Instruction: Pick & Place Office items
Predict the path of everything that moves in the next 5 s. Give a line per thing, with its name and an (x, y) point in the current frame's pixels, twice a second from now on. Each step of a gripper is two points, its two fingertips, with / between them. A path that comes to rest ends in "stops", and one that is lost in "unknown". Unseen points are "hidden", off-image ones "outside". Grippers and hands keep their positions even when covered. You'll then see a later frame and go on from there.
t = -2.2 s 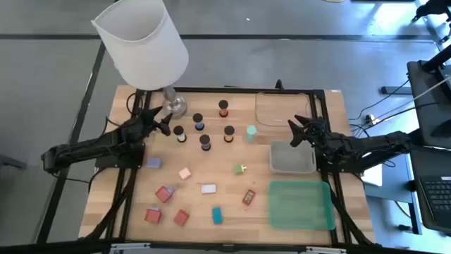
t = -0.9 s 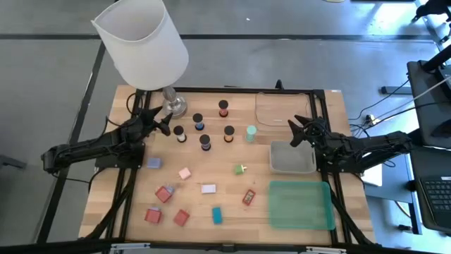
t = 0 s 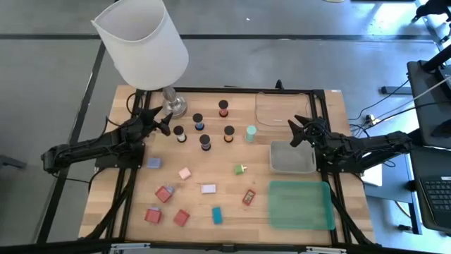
robot's right gripper: (289, 120)/(295, 116) (289, 120)/(295, 116) (289, 120)/(295, 116) (288, 121)/(289, 122) (288, 121)/(289, 119) (297, 110)/(300, 103) (270, 108)/(277, 101) (247, 130)/(254, 125) (245, 137)/(253, 134) (248, 130)/(258, 129) (247, 133)/(259, 133)

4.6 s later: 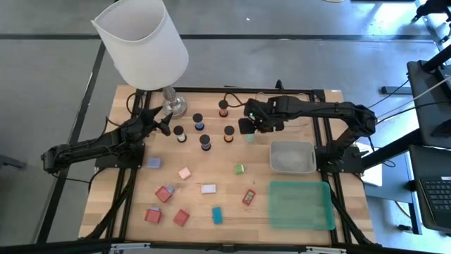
mint green spool: (251, 133) (251, 133) (251, 133) (251, 133) (251, 133) (251, 133) (250, 134) (254, 123) (260, 102) (274, 98) (289, 100)
robot's right gripper: (249, 133)/(258, 132) (246, 133)/(260, 133) (244, 137)/(261, 137) (244, 132)/(261, 134) (244, 129)/(260, 132) (244, 130)/(260, 134) (248, 130)/(256, 133) (243, 121)/(251, 124) (257, 95)/(265, 100) (271, 94)/(279, 98) (283, 95)/(291, 98)

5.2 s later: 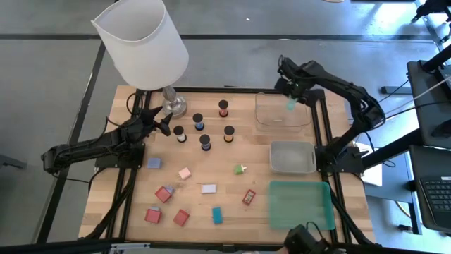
robot's right gripper: (289, 98)/(296, 102) (292, 102)/(299, 107) (292, 103)/(299, 109) (291, 96)/(306, 105) (272, 96)/(288, 103) (247, 115)/(264, 121) (235, 134)/(253, 133) (228, 139)/(246, 136) (224, 134)/(240, 129) stops

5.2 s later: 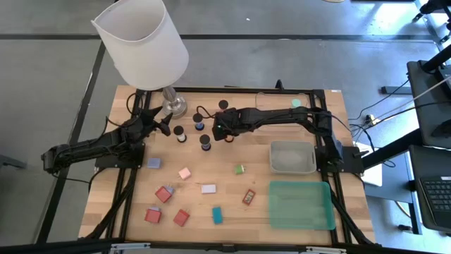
orange spool with black ends: (229, 134) (233, 118) (249, 94) (270, 95) (277, 101) (280, 107) (281, 107) (281, 107) (281, 107) (281, 107) hidden
robot's right gripper: (224, 132)/(236, 129) (226, 121)/(235, 120) (250, 88)/(260, 90) (265, 94)/(275, 95) (274, 97)/(283, 99) (277, 104)/(285, 108) (279, 102)/(287, 106) (277, 101)/(290, 107) (271, 92)/(287, 98) (252, 104)/(270, 108) (245, 137)/(259, 128)

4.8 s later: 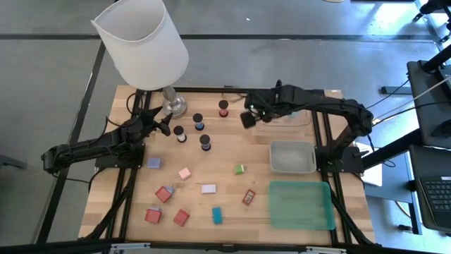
robot's right gripper: (249, 122)/(265, 117) (244, 156)/(255, 142) (232, 169)/(239, 151) (232, 171)/(238, 154) (233, 179)/(237, 162) (237, 173)/(242, 157) (236, 176)/(239, 159) (236, 178)/(239, 162) (236, 176)/(239, 161) (236, 168)/(238, 161) (235, 161)/(237, 154)

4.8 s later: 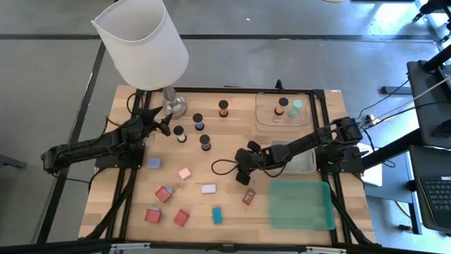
green binder clip: hidden (251, 150) (276, 150) hidden hidden hidden hidden hidden hidden hidden hidden
robot's right gripper: (236, 166)/(238, 160) (244, 151)/(247, 145) (270, 151)/(274, 147) (280, 152)/(286, 149) (276, 156)/(282, 154) (274, 157)/(281, 155) (271, 157)/(281, 156) (269, 153)/(286, 151) (263, 165)/(280, 178) (242, 189)/(259, 200) (241, 188)/(256, 201)

